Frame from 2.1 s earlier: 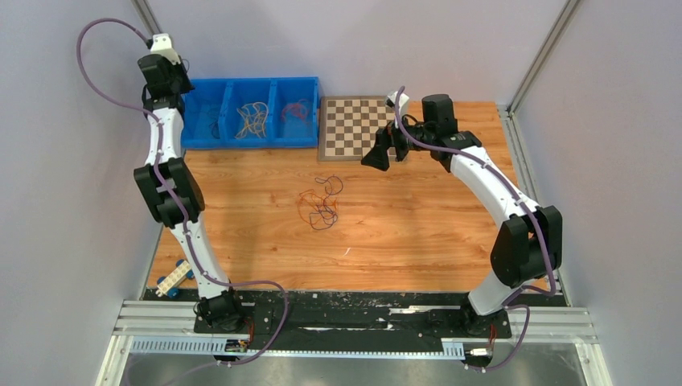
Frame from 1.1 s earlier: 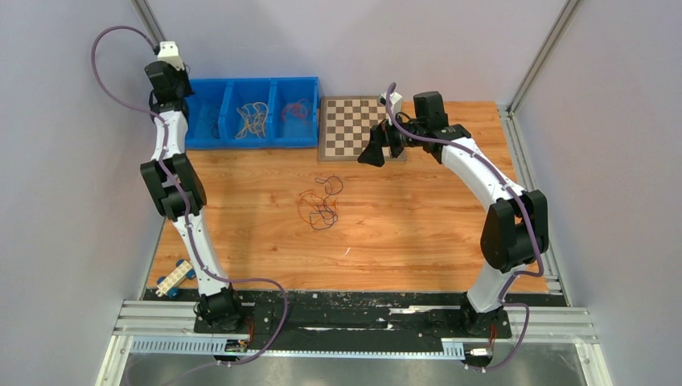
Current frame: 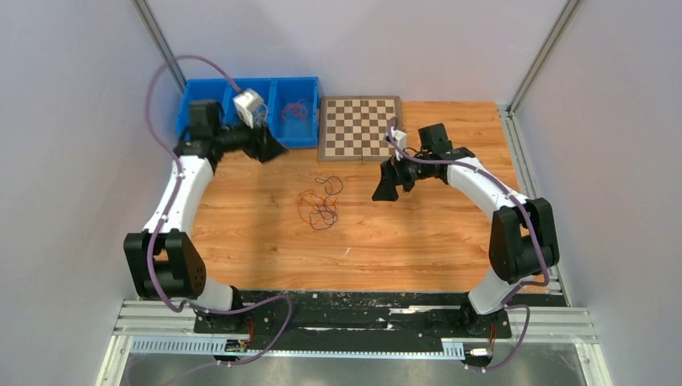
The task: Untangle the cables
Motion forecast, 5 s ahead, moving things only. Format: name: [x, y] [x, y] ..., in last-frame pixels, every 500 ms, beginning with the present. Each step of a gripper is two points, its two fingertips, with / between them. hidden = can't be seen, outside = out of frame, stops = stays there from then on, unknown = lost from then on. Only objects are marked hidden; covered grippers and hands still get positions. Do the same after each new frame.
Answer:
red cable: [318, 205] [318, 205] [318, 205] [318, 205] [320, 208] [323, 205] [278, 161] [232, 108] [224, 73] [238, 45] [278, 75]
dark blue cable: [325, 203] [325, 203] [325, 203] [325, 203] [327, 207] [337, 208] [354, 187] [381, 185] [405, 194] [430, 194] [432, 196]
robot's left gripper: [274, 139]/[287, 149] [301, 202]/[312, 205] [295, 203]/[309, 201] [306, 195]/[314, 191] [317, 199]/[321, 197] [300, 186]/[300, 186] [232, 130]/[232, 130] [201, 80]/[201, 80] [212, 48]/[212, 48] [219, 21]/[219, 21] [260, 56]/[260, 56]
robot's right gripper: [372, 198]/[384, 186] [333, 196]/[345, 188] [320, 193]/[332, 186] [322, 193]/[329, 188] [327, 194]/[328, 193] [363, 200]/[364, 200] [419, 206]/[419, 205] [449, 205]/[449, 205] [453, 205]/[454, 205] [462, 209]/[463, 209] [452, 210]/[452, 209]

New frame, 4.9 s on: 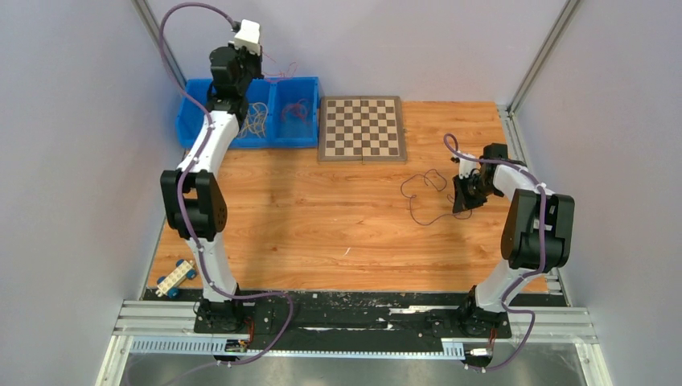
red cable: [277, 70] [286, 106] [291, 110] [296, 114] stops
dark blue cable: [433, 196] [428, 197] [402, 195] [373, 193] [382, 223] [385, 220] stops
robot's left gripper: [257, 50]/[257, 50] [262, 58]/[281, 64] [285, 92]/[301, 107] [334, 173]/[340, 195] [328, 186]/[334, 209] [344, 201]/[354, 215] [362, 217]/[375, 219] [380, 210]/[394, 210] [397, 206]/[410, 207] [394, 208]/[413, 218] [397, 207]/[408, 214]
robot's right gripper: [453, 211]/[454, 211] [445, 205]/[446, 205] [406, 177]/[406, 176] [374, 151]/[375, 151] [374, 198]/[378, 194] [397, 190]/[414, 178] [417, 190]/[437, 181] [428, 188]/[449, 179] [433, 197]/[453, 188] [438, 206]/[458, 201] [469, 182]/[491, 179]

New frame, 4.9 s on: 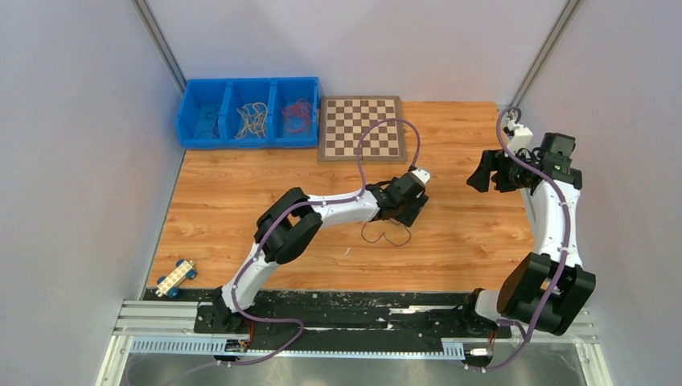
dark blue cable: [389, 223] [384, 221] [329, 166] [223, 77] [209, 75] [205, 110] [206, 119] stops
robot's left gripper: [394, 207]/[410, 217] [397, 210]/[397, 210] [345, 147]/[345, 147] [229, 73]/[229, 73] [203, 69]/[203, 69] [197, 87]/[201, 87] [188, 93]/[207, 90] [223, 106]/[238, 105] [251, 128]/[258, 128] [254, 134]/[263, 133] [256, 128]/[264, 128]
robot's right gripper: [467, 181]/[489, 178] [464, 187]/[485, 184] [459, 186]/[476, 183] [451, 181]/[466, 179] [454, 175]/[470, 173] [454, 183]/[471, 182] [452, 186]/[468, 184] stops

